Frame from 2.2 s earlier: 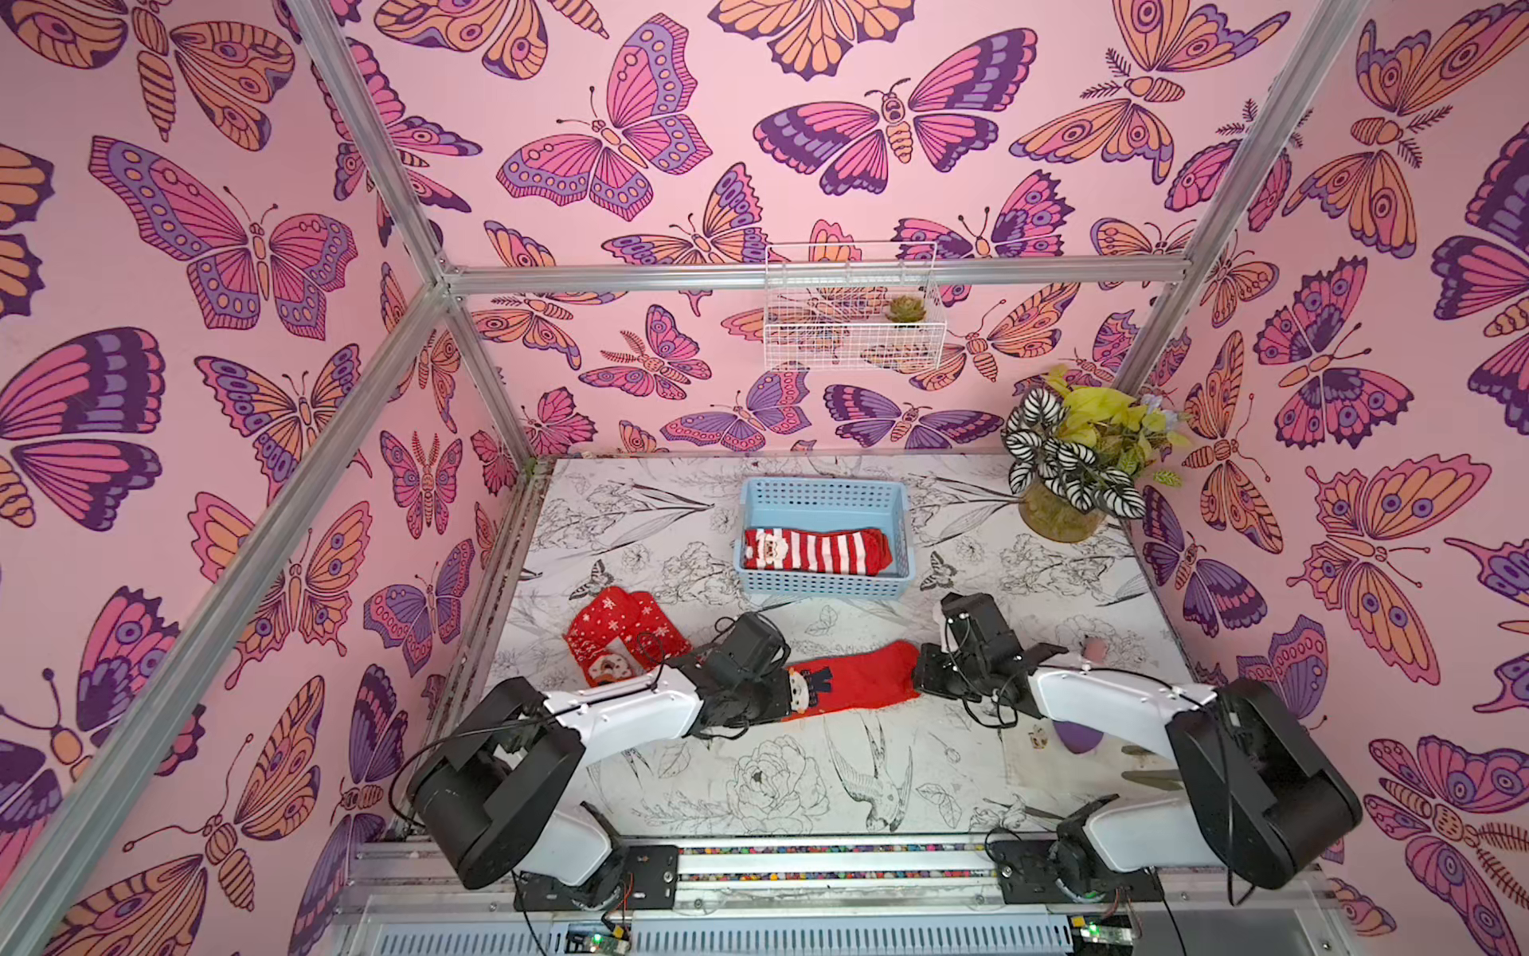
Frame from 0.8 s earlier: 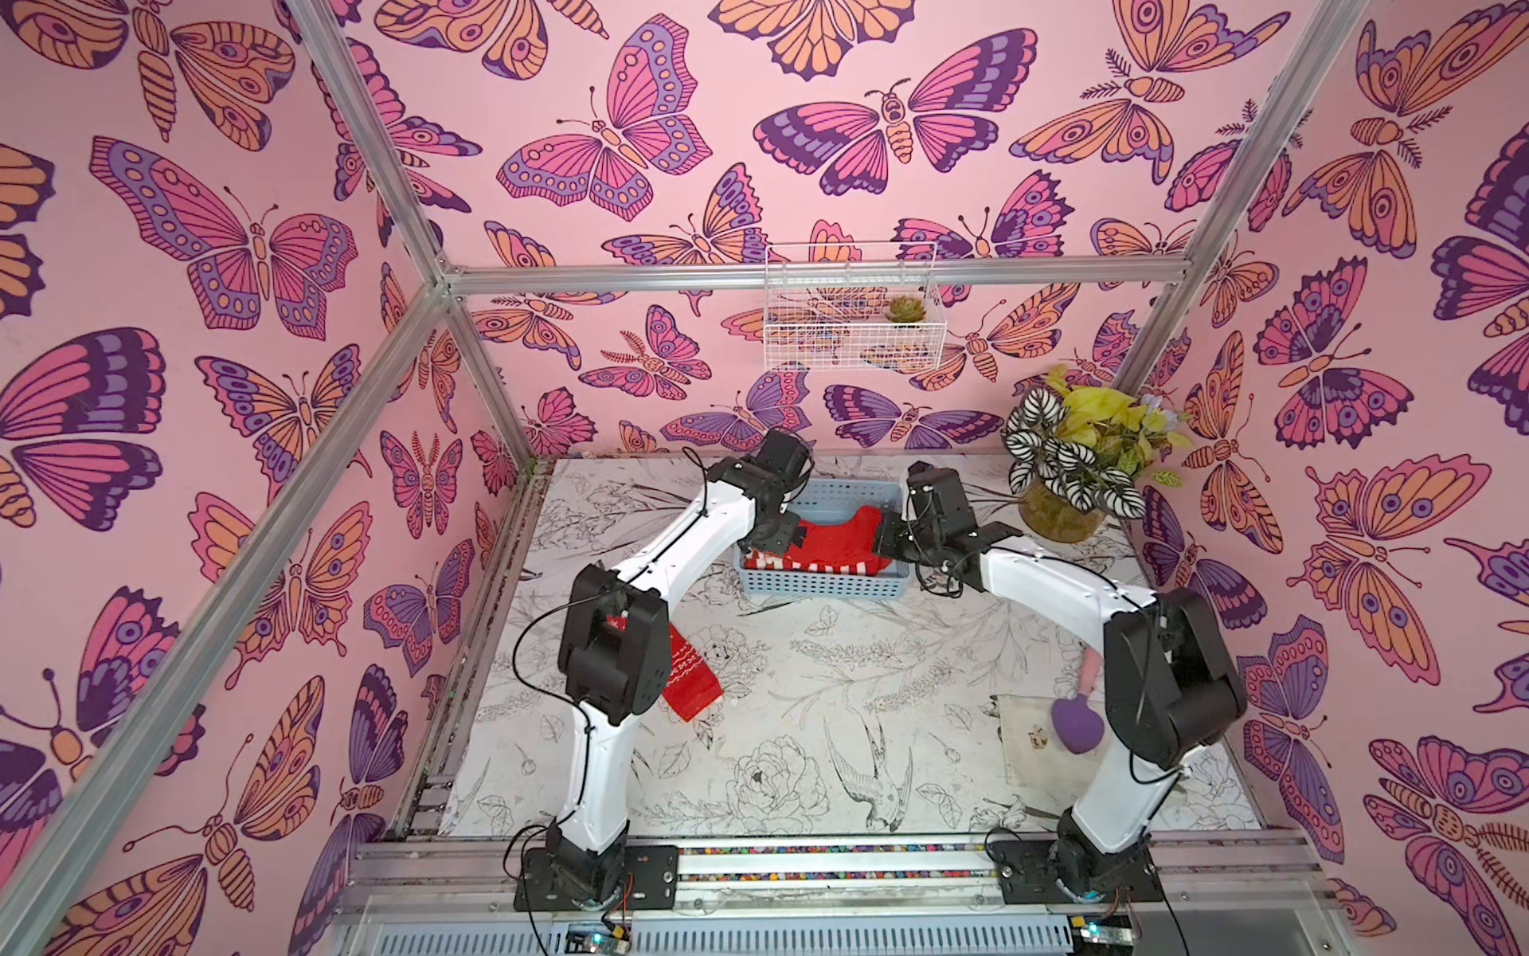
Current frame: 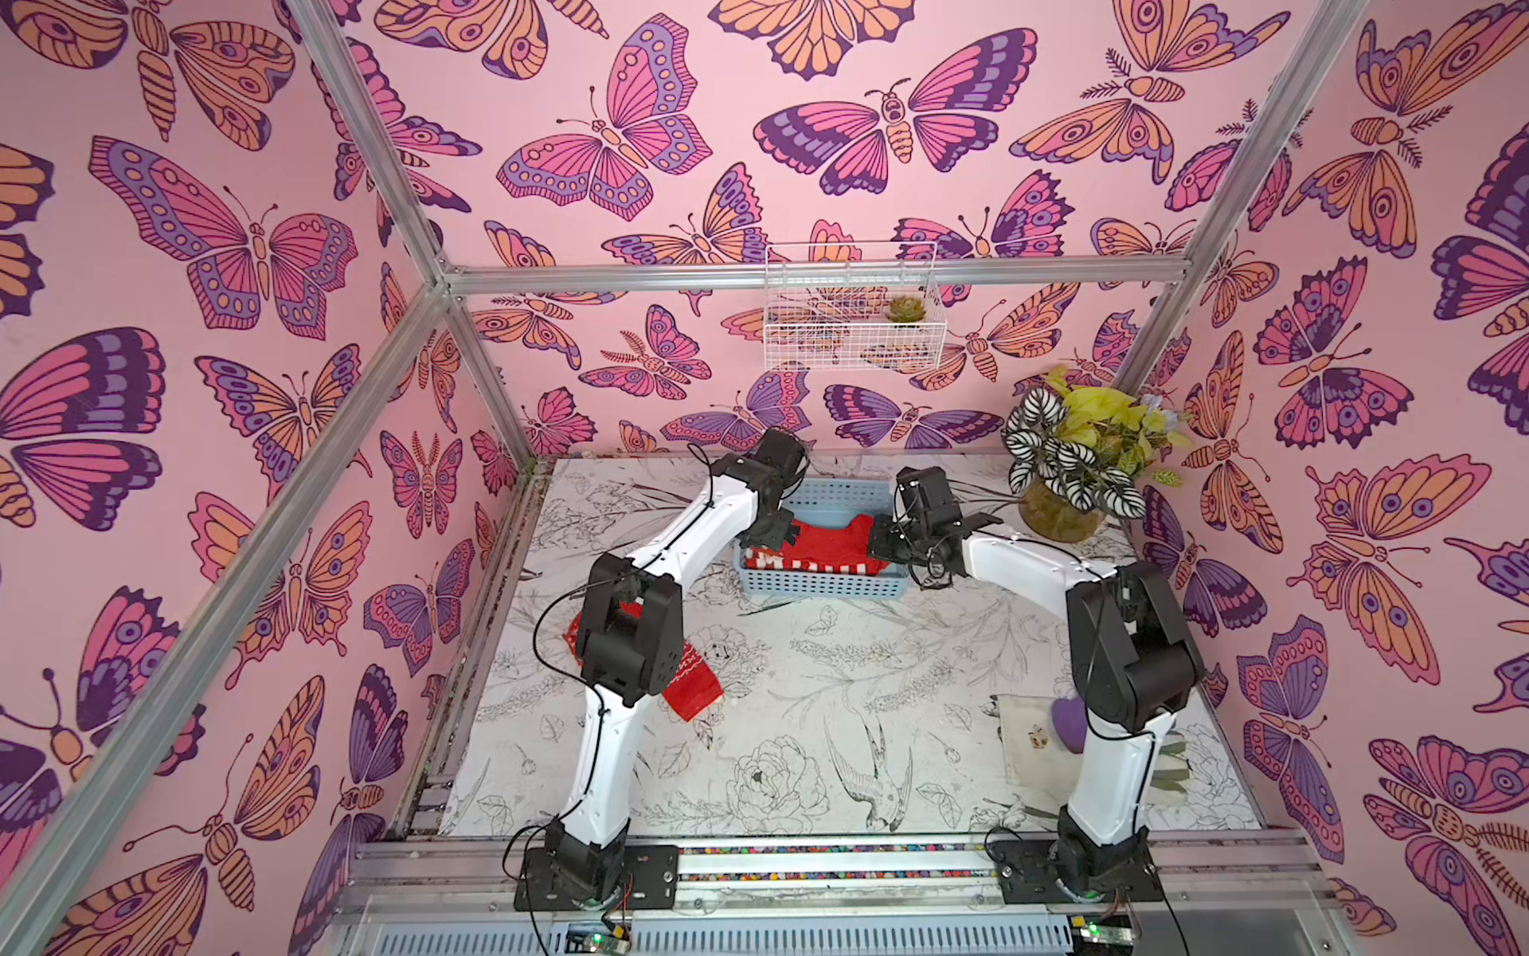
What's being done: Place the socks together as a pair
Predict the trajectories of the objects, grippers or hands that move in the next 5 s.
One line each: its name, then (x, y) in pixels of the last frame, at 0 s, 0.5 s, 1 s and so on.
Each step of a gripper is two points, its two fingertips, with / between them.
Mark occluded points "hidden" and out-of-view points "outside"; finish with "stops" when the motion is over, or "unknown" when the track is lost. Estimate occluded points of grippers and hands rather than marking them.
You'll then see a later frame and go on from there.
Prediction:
red snowflake sock: (659, 650) (659, 650) (659, 650) (659, 650) (659, 650) (660, 650) (662, 650) (702, 646) (891, 626) (893, 628) (832, 663)
red snowflake sock: (607, 643) (607, 643) (607, 643) (607, 643) (607, 643) (608, 642) (611, 641) (614, 641) hidden (846, 624) (767, 636)
robot's left gripper: (758, 534)/(760, 534) (741, 521)/(775, 534) (711, 541)/(752, 544) (694, 668)/(730, 664) (702, 701)/(728, 700) (694, 706)/(720, 706) (702, 697)/(721, 698) (750, 688)/(751, 689) (892, 630)/(894, 631) (788, 691)/(790, 691) (735, 708)/(755, 706)
robot's right gripper: (869, 538)/(870, 538) (869, 525)/(886, 530) (911, 542)/(927, 545) (916, 631)/(929, 632) (914, 618)/(926, 618) (912, 617)/(924, 617) (911, 618)/(922, 618) (911, 617)/(922, 617) (943, 626)/(957, 626) (961, 623)/(975, 624) (952, 647)/(967, 650)

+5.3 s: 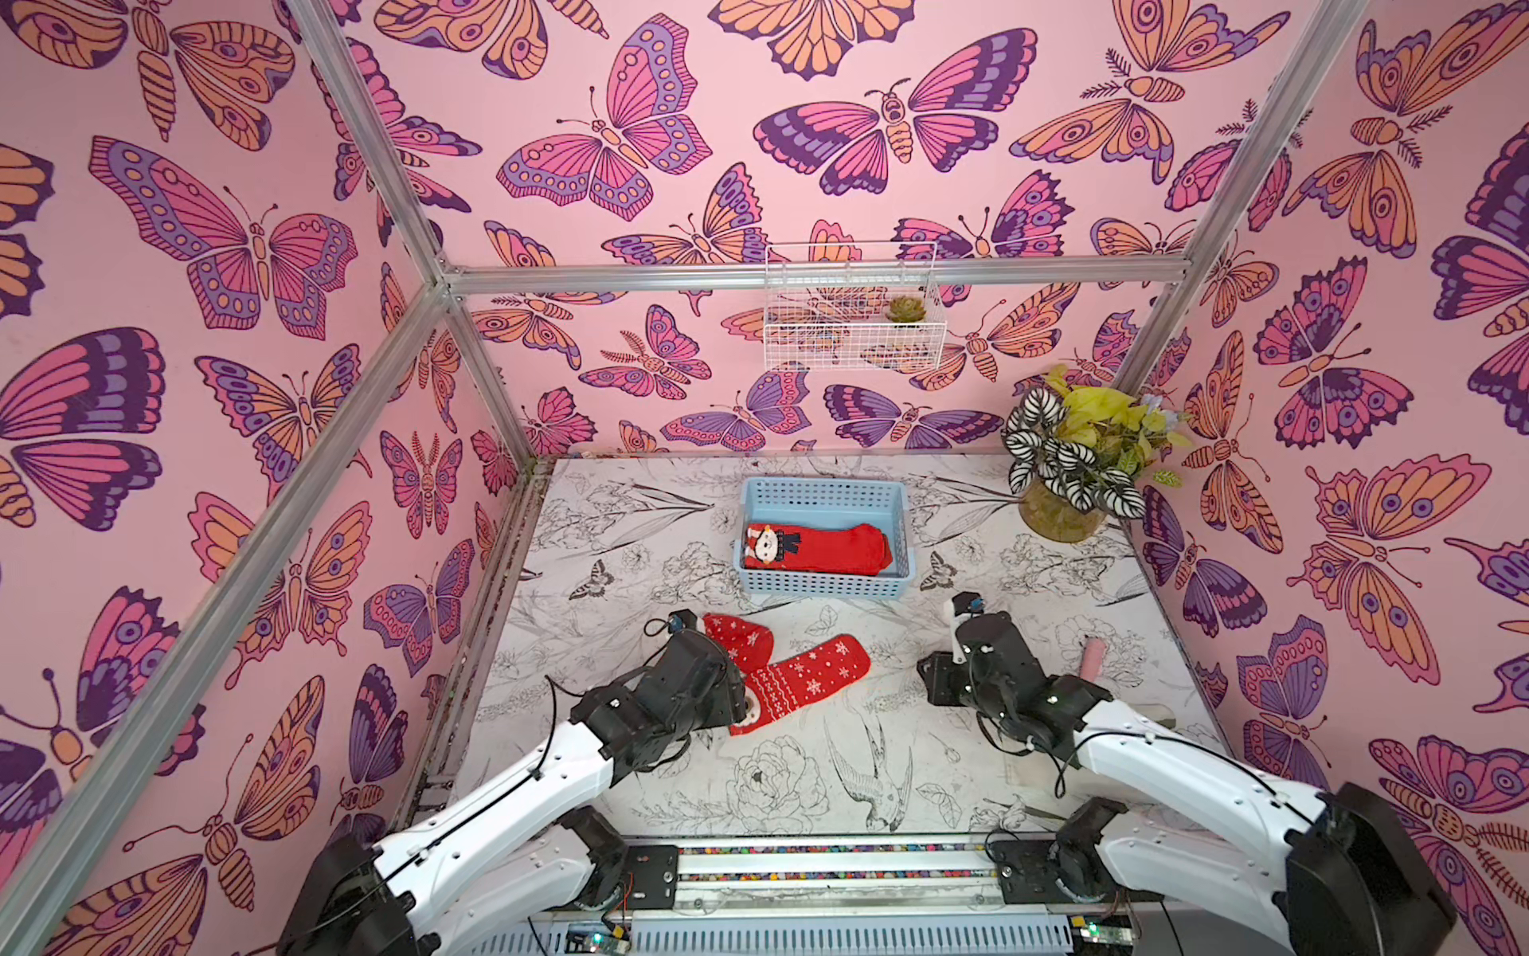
red snowflake sock: (796, 684) (796, 684) (793, 684) (819, 682) (840, 682) stops
red snowflake sock: (719, 643) (719, 643) (719, 643) (719, 643) (719, 643) (719, 643) (719, 643) (723, 640) (730, 631) (750, 631) (787, 648)
robot's left gripper: (697, 694)/(742, 686) (671, 698)/(717, 682) (659, 711)/(704, 691) (656, 718)/(701, 696) (664, 707)/(704, 690) (674, 689)/(699, 676) (666, 693)/(692, 679) (681, 687)/(687, 683) (712, 635)/(713, 634) (776, 614)/(778, 614) (901, 599)/(903, 599)
robot's right gripper: (916, 664)/(929, 665) (859, 658)/(868, 658) (860, 661)/(870, 662) (863, 657)/(864, 657) (911, 664)/(921, 665) (933, 633)/(948, 632) (934, 641)/(948, 639) (926, 641)/(939, 639) (913, 646)/(925, 643) (914, 643)/(925, 641) (973, 633)/(986, 634)

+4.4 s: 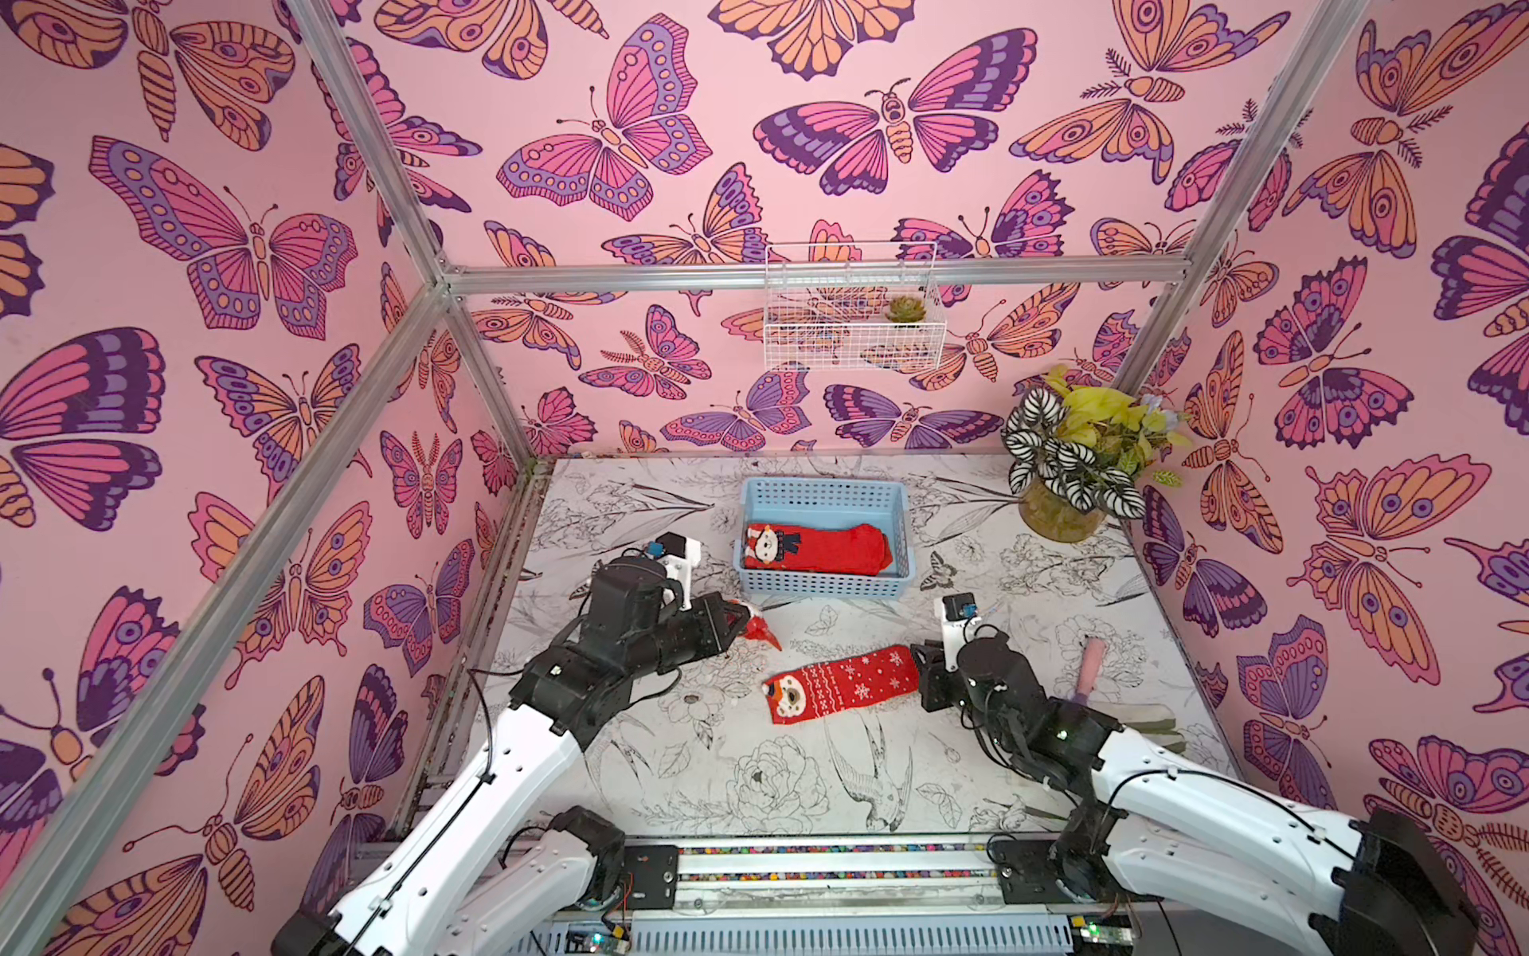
red snowflake sock: (741, 626) (777, 643) (814, 660) (839, 672) stops
robot's left gripper: (747, 614)/(749, 613) (894, 598)/(896, 598) (805, 683)/(813, 683) (730, 701)/(767, 692) (743, 715)/(774, 705) (759, 712)/(789, 701) (762, 718)/(790, 708) (764, 716)/(792, 706) (773, 705)/(798, 695) stops
robot's right gripper: (910, 646)/(922, 644) (959, 632)/(972, 632) (970, 639)/(984, 640) (943, 646)/(957, 646) (926, 632)/(931, 633) (908, 638)/(913, 639) stops

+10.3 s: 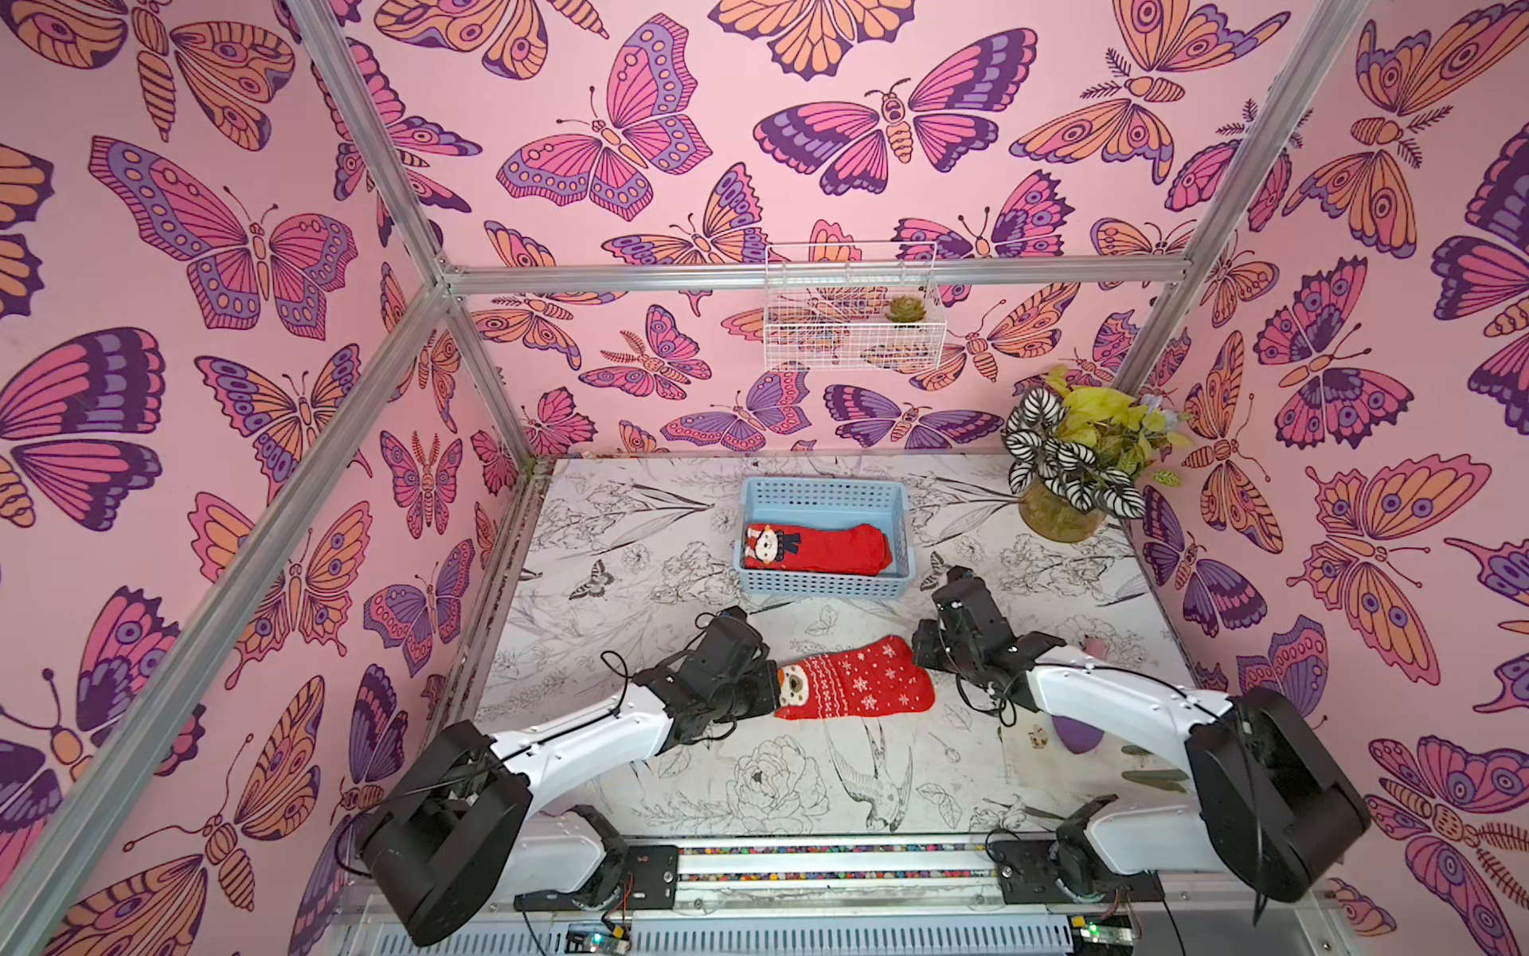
red snowflake sock: (853, 688) (853, 688) (853, 688) (855, 688) (855, 688) (855, 688) (855, 688) (855, 690) (853, 648) (833, 551) (821, 545)
red snowflake sock: (848, 679) (848, 679) (848, 675) (853, 683) (855, 686) (855, 688) (855, 688) (855, 690) (853, 645) (833, 548) (821, 541)
robot's left gripper: (777, 689)/(779, 689) (776, 692)/(778, 692) (776, 692)/(778, 692) (786, 686)/(787, 685) (781, 689)/(782, 689) (753, 693)/(796, 686) (758, 699)/(797, 690) (776, 708)/(788, 705) (789, 656)/(791, 656) (759, 535)/(761, 535) (750, 537)/(752, 537)
robot's right gripper: (912, 636)/(926, 639) (890, 636)/(904, 638) (894, 633)/(895, 633) (919, 643)/(920, 643) (918, 657)/(919, 658) (913, 659)/(928, 662) (916, 675)/(938, 680) (912, 685)/(929, 689) (915, 640)/(917, 640) (890, 542)/(892, 542) (877, 530)/(879, 530)

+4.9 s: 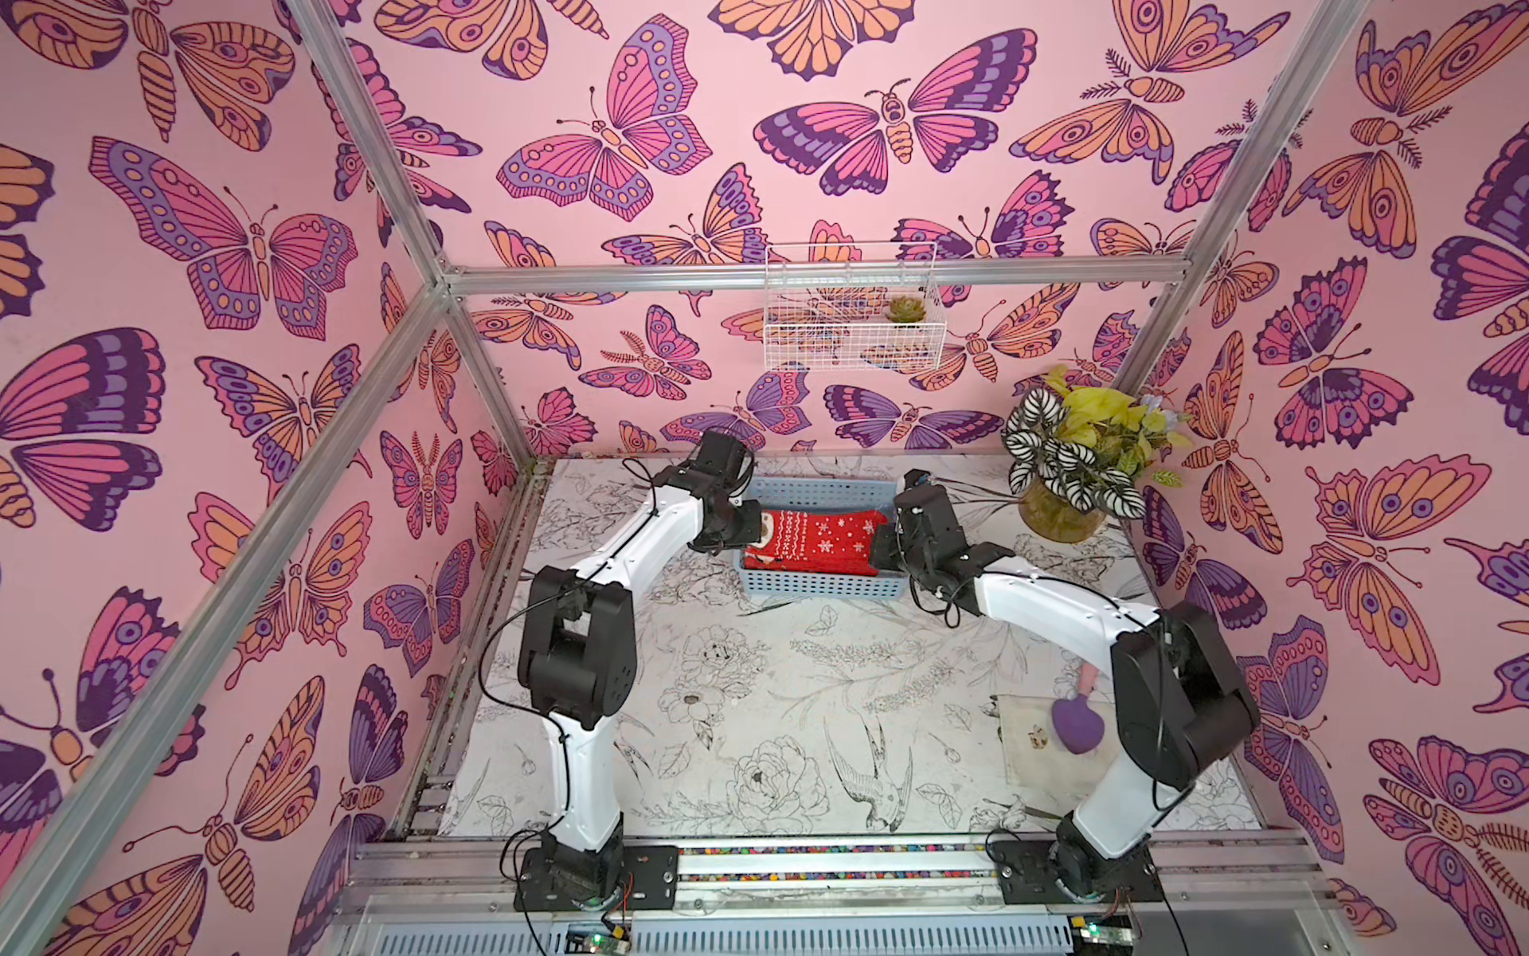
robot's left gripper: (748, 538)/(750, 538) (742, 531)/(780, 527) (713, 507)/(765, 504) (627, 583)/(692, 577) (570, 602)/(635, 587) (578, 596)/(638, 587) (585, 590)/(644, 583) stops
robot's right gripper: (879, 534)/(881, 534) (866, 527)/(889, 531) (949, 512)/(981, 515) (977, 568)/(1042, 575) (1013, 584)/(1078, 600) (1007, 582)/(1069, 593) (1008, 574)/(1068, 586) (1007, 574)/(1068, 585) (1018, 562)/(1080, 574) (1005, 581)/(1065, 592) (1006, 577)/(1066, 588)

